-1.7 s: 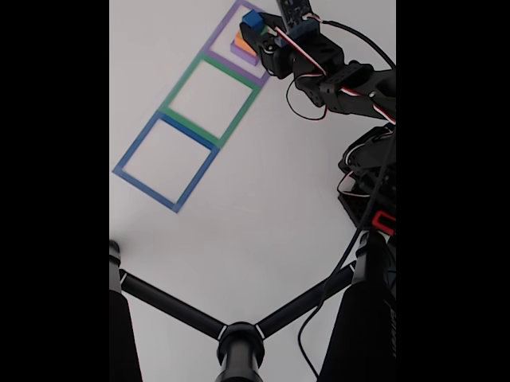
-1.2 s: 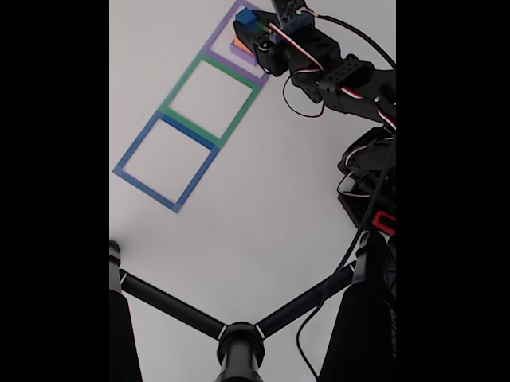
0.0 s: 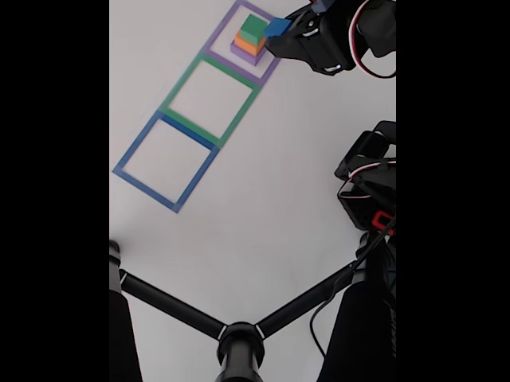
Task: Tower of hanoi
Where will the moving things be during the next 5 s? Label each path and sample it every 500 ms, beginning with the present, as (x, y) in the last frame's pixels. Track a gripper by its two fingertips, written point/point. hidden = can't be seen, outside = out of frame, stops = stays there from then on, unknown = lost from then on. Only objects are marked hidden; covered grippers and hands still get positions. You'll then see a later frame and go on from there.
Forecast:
small blue cube: (277, 29) (252, 56) (229, 81) (221, 90) (222, 97) (223, 102) (219, 98) stops
black robot gripper: (267, 44)/(285, 21) (242, 68)/(258, 48) (220, 90)/(234, 72) (212, 97)/(225, 81) (214, 104)/(226, 88) (215, 109)/(227, 93) (211, 105)/(223, 90) (203, 109)/(218, 87) (205, 103)/(223, 77) (227, 76)/(250, 51) (272, 33)/(302, 8)

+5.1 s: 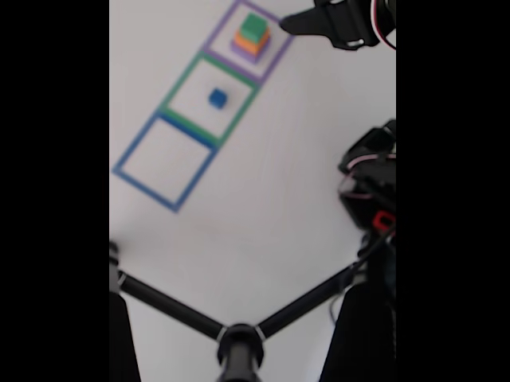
green block: (253, 29) (253, 29) (253, 29) (253, 29) (253, 29) (253, 29) (253, 29) (254, 29) (255, 25) (251, 28) (240, 13)
black robot gripper: (280, 24)/(312, 0) (296, 17)/(330, 0) (275, 26)/(314, 5) (254, 34)/(297, 11) (229, 45)/(270, 16) (229, 49)/(268, 21) (226, 45)/(265, 17) (234, 37)/(265, 18) (242, 31)/(265, 18) (239, 34)/(261, 22) (228, 22)/(251, 6)

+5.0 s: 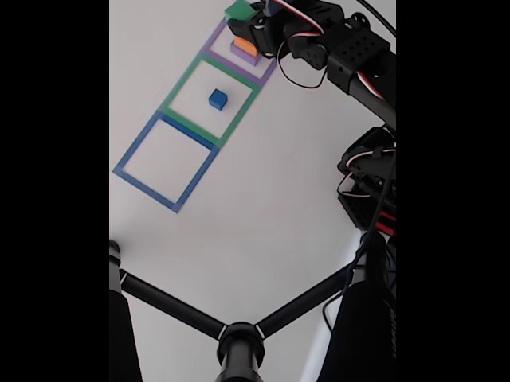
green block: (240, 13) (241, 22) (213, 73) (199, 110) (187, 133) (163, 163) (158, 158) (171, 158) (176, 160) stops
black robot gripper: (228, 22)/(251, 6) (231, 36)/(254, 12) (206, 88)/(223, 54) (195, 126)/(205, 91) (185, 149)/(194, 116) (159, 175)/(164, 149) (155, 170)/(159, 145) (167, 170)/(172, 145) (171, 174)/(177, 146) (169, 178)/(176, 140) (164, 163)/(174, 123)

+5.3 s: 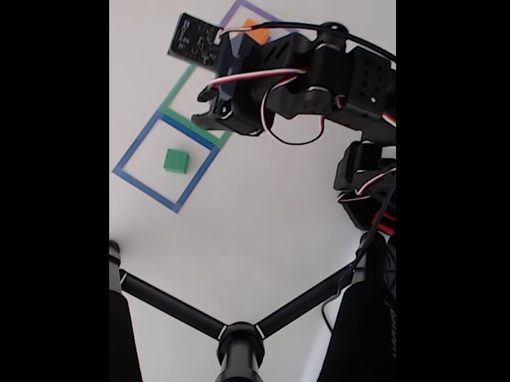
black robot gripper: (192, 119)/(198, 98) (251, 68)/(257, 55) (243, 71)/(256, 51) (219, 92)/(240, 60) (200, 109)/(228, 69) (204, 114)/(230, 75) (201, 116)/(226, 78) (202, 114)/(225, 80) (206, 109)/(226, 82) (213, 100)/(226, 83) (211, 97)/(223, 83)

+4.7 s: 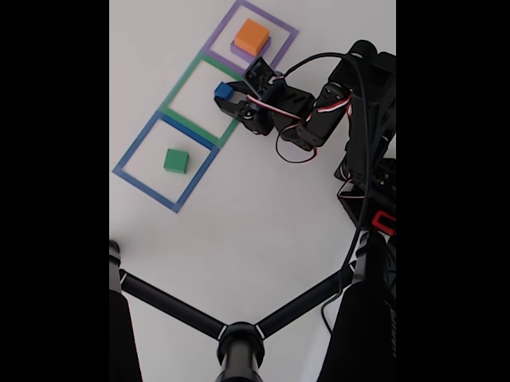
small blue cube: (224, 92) (217, 90) (220, 86) (228, 87) (226, 104) (196, 129) (176, 148) (168, 147) (171, 148) (175, 152) (175, 157)
black robot gripper: (215, 98)/(227, 84) (208, 97)/(220, 82) (212, 96)/(225, 77) (222, 101)/(234, 76) (219, 119)/(231, 91) (192, 143)/(200, 115) (171, 159)/(177, 136) (162, 157)/(167, 136) (165, 158)/(171, 138) (168, 163)/(174, 143) (168, 168)/(173, 146)

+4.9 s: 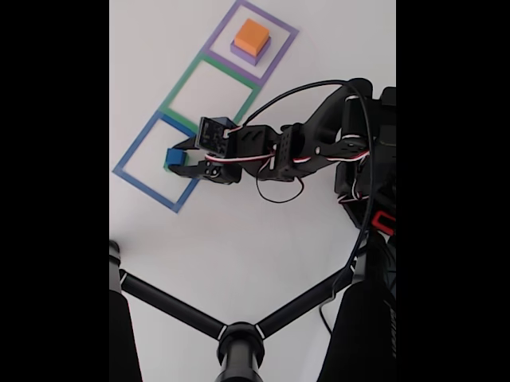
black robot gripper: (169, 167)/(174, 146) (164, 174)/(170, 146) (160, 177)/(165, 144) (169, 144)/(175, 122) (209, 98)/(215, 84) (273, 50)/(281, 39) (293, 28)/(305, 14) (271, 29)/(298, 7) (240, 33)/(287, 4) (237, 39)/(287, 7) (233, 45)/(282, 11)

